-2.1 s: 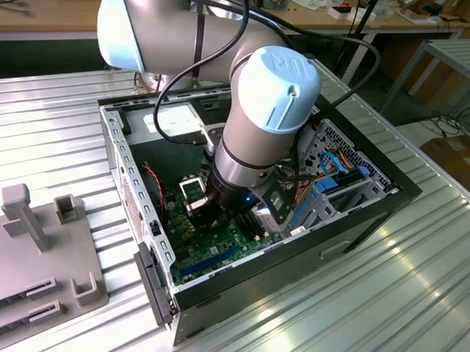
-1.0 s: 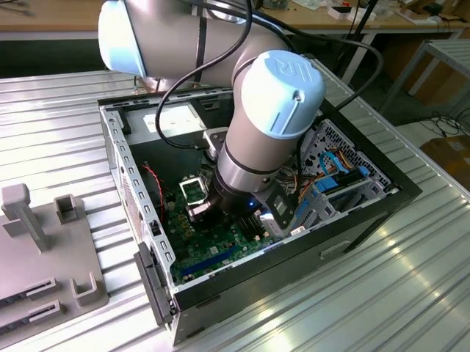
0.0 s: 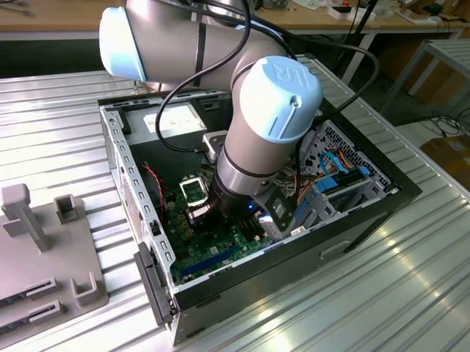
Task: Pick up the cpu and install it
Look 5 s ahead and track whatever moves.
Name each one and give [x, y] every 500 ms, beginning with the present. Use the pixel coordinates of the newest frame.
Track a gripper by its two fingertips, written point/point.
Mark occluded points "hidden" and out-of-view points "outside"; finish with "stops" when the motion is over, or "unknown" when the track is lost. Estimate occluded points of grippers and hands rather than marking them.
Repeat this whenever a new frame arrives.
gripper: [224, 231]/[207, 236] [224, 230]/[207, 236] [223, 229]/[206, 235] [222, 228]/[205, 233] [223, 228]/[206, 234] [222, 228]/[206, 234] [220, 224]/[204, 230] [219, 223]/[203, 229] [220, 224]/[203, 230] [219, 222]/[203, 229] [218, 218]/[201, 224]

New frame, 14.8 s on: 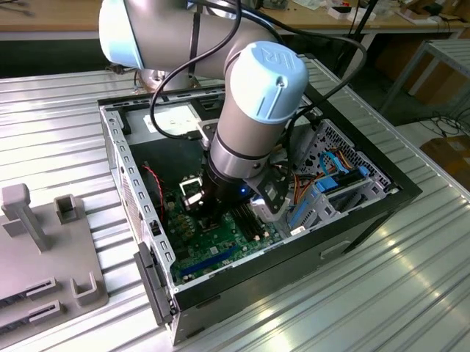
gripper: [214, 221]/[207, 223] [214, 220]/[207, 223] [215, 219]/[207, 221] [217, 217]/[206, 221] [220, 216]/[202, 222] stops

